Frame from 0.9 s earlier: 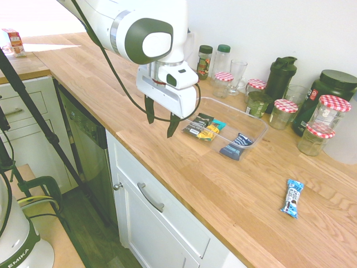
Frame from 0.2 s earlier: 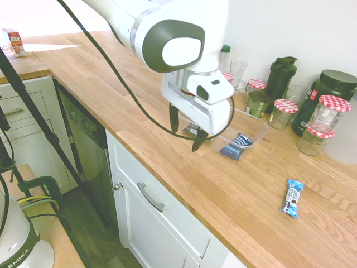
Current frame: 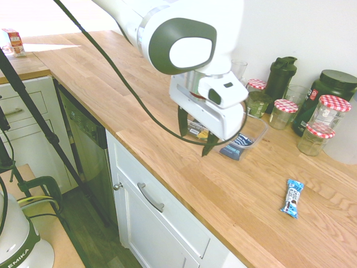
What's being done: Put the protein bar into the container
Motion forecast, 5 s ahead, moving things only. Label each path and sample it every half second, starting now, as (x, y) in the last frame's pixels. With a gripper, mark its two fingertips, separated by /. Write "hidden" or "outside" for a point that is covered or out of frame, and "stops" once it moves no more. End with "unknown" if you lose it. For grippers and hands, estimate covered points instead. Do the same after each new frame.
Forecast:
light blue and white protein bar: (292, 198) (292, 198) (292, 198) (292, 198) (292, 198) (292, 198) (291, 193) (293, 170) (272, 123) (236, 112) (233, 125)
gripper: (210, 157)/(190, 138) (260, 184)/(235, 162) (299, 192)/(271, 171) (308, 208)/(278, 187) (307, 209)/(278, 189) (300, 202)/(279, 188) (293, 198)/(281, 190) (299, 174)/(295, 171) (264, 112)/(261, 111) (235, 110)/(233, 109) (231, 125)/(229, 124)

